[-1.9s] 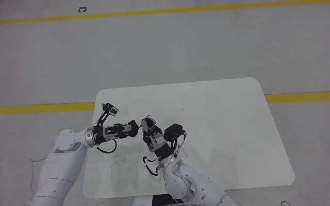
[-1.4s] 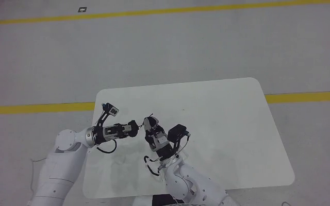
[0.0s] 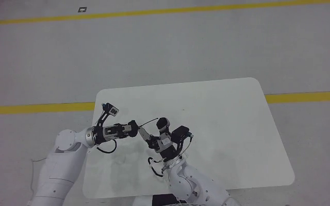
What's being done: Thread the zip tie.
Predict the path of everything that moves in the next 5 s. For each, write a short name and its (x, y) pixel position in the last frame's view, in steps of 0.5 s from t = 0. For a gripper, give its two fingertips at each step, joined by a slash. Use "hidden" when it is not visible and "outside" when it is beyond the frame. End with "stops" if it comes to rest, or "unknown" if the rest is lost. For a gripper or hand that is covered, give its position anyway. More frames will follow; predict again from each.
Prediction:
black zip tie: (148, 122) (149, 120) (148, 117) (145, 112) (145, 111) stops
black zip tie: (132, 129) (134, 127) (134, 125) (131, 122) (131, 121) (131, 121) stops
robot's left gripper: (138, 127)/(138, 127) (139, 126)/(139, 126) (139, 124)/(139, 124) (137, 120)/(136, 120) (136, 119)/(136, 119) (136, 119)/(136, 119) (136, 119)/(136, 119) stops
robot's right gripper: (138, 130)/(162, 119) (146, 130)/(163, 121) (148, 128)/(155, 126) (149, 125)/(150, 128) (151, 121)/(146, 130) (153, 117)/(140, 132) (155, 115)/(137, 134) (154, 114)/(138, 129) (147, 117)/(139, 125) (145, 117)/(139, 123) (144, 117)/(139, 121)

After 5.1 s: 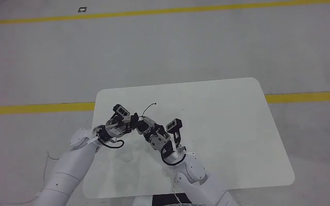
black zip tie: (146, 109) (145, 110) (142, 111) (143, 114) (146, 115) (149, 115) (151, 115) (152, 114) (154, 114) (154, 117) (154, 119)
robot's right gripper: (144, 116)/(139, 121) (144, 118)/(143, 118) (145, 117)/(145, 118) (149, 116)/(149, 116) (154, 114)/(154, 114) (158, 113)/(157, 113) (160, 112)/(160, 112) (162, 112)/(162, 112) (164, 111)/(164, 111) (167, 109)/(167, 109) (172, 108)/(171, 109)

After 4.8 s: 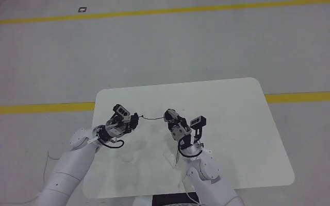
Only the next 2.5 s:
robot's right gripper: (168, 109)/(168, 109) (176, 108)/(162, 120) (168, 111)/(153, 126) (158, 117)/(157, 118) (164, 116)/(163, 116) (170, 114)/(166, 117)

